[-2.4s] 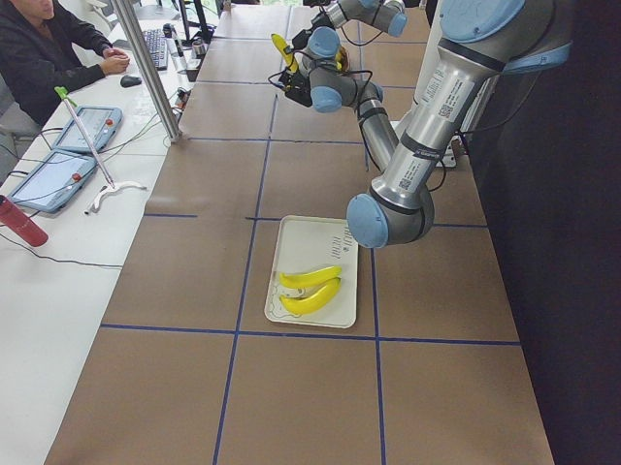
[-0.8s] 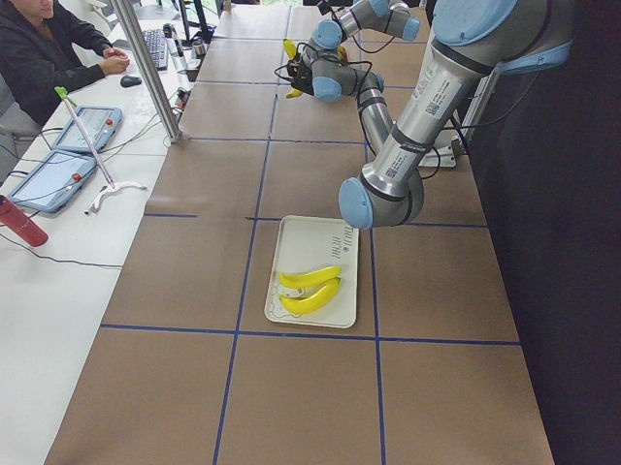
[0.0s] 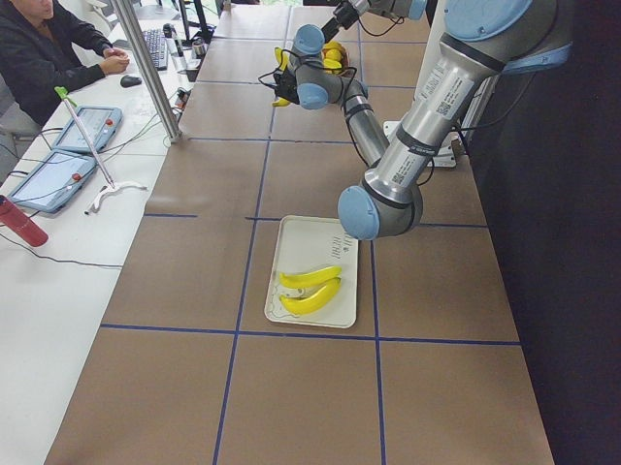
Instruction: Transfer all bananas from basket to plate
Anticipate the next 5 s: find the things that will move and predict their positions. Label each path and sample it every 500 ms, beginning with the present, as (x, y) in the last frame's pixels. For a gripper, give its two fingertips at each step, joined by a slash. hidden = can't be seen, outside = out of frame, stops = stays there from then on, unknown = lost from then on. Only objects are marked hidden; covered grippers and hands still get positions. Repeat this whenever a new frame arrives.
yellow banana: (282, 77) (288, 130) (294, 184) (300, 229) (303, 239) (307, 248) stops
robot's left gripper: (295, 96)/(285, 91) (288, 131)/(279, 125) (292, 197)/(286, 188) (303, 248)/(299, 239) (308, 257)/(304, 246) (312, 244)/(307, 225) (312, 229)/(307, 210) (312, 225)/(307, 206) stops
robot's right gripper: (313, 46)/(315, 50) (322, 43)/(325, 40) (323, 42)/(326, 32) (321, 46)/(324, 35) (319, 47)/(321, 34) (310, 39)/(310, 26) (304, 41)/(304, 30) (311, 46)/(311, 36) (312, 50)/(313, 39) (312, 52)/(312, 42) (312, 53)/(313, 45)

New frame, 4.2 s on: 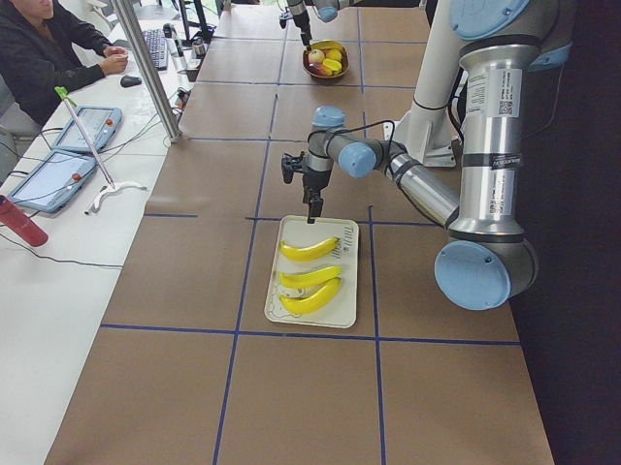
darker yellow banana: (326, 46) (326, 46) (326, 46) (324, 40) (319, 28) (306, 24) (286, 30) (279, 39) (281, 51) (283, 58) (287, 62)
robot's left gripper: (311, 223)/(306, 204) (310, 223)/(306, 204) (310, 223)/(306, 204) (310, 223)/(306, 204) (310, 222)/(306, 203) (312, 203)/(307, 184) (314, 160)/(303, 141) (312, 125)/(293, 109) (306, 112)/(282, 102) (301, 102)/(276, 97) (304, 101)/(279, 98)
robot's right gripper: (312, 50)/(313, 40) (312, 53)/(312, 42) (312, 52)/(313, 47) (308, 49)/(309, 44) (307, 33)/(307, 29) (289, 19)/(291, 16) (266, 15)/(268, 14) (259, 24)/(261, 23) (266, 35)/(269, 35) (277, 44)/(279, 44) (279, 47)/(281, 46)

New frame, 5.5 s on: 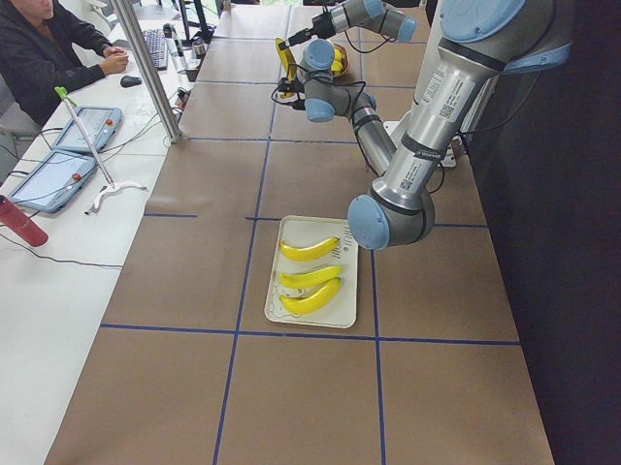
darker yellow banana: (288, 66) (290, 68) (292, 70) (292, 70) (290, 72) (289, 74) (291, 105) (296, 151) (301, 197) (306, 229) (310, 254)
robot's left gripper: (311, 96)/(286, 94) (309, 91)/(285, 88) (308, 90)/(285, 88) (303, 90)/(291, 89) (302, 90)/(290, 89) (298, 94)/(286, 91) (291, 121)/(280, 115) (293, 154)/(285, 145) (303, 206)/(298, 196) (301, 255)/(297, 244) (300, 266)/(297, 255)
robot's right gripper: (280, 48)/(281, 47) (284, 51)/(285, 50) (286, 52)/(287, 51) (287, 52)/(288, 51) (293, 49)/(295, 48) (307, 36)/(307, 37) (312, 36)/(311, 32) (301, 35)/(301, 28) (295, 34)/(296, 25) stops

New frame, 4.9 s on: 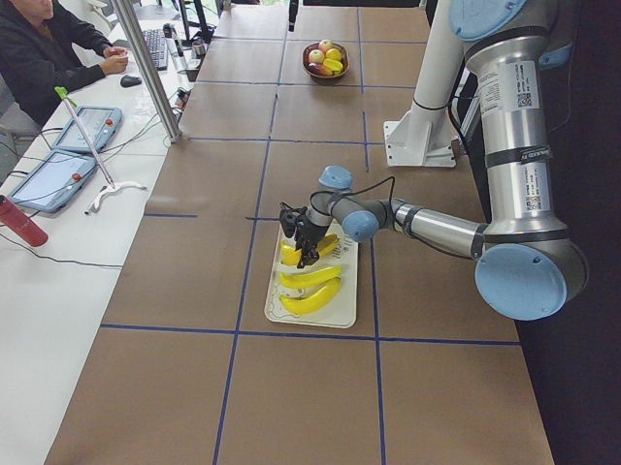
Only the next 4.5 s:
robot's left gripper: (300, 268)/(297, 257) (304, 263)/(298, 242) (297, 261)/(294, 237) (287, 286)/(289, 257) (295, 316)/(298, 283) (304, 341)/(305, 305) (298, 339)/(298, 302) (296, 345)/(296, 307) (288, 348)/(290, 310) (287, 348)/(289, 310)
robot's right gripper: (293, 32)/(294, 23) (293, 29)/(294, 21) (303, 22)/(301, 13) (310, 12)/(307, 5) (309, 7)/(307, 1) (311, 6)/(308, 1) (317, 7)/(315, 2) stops

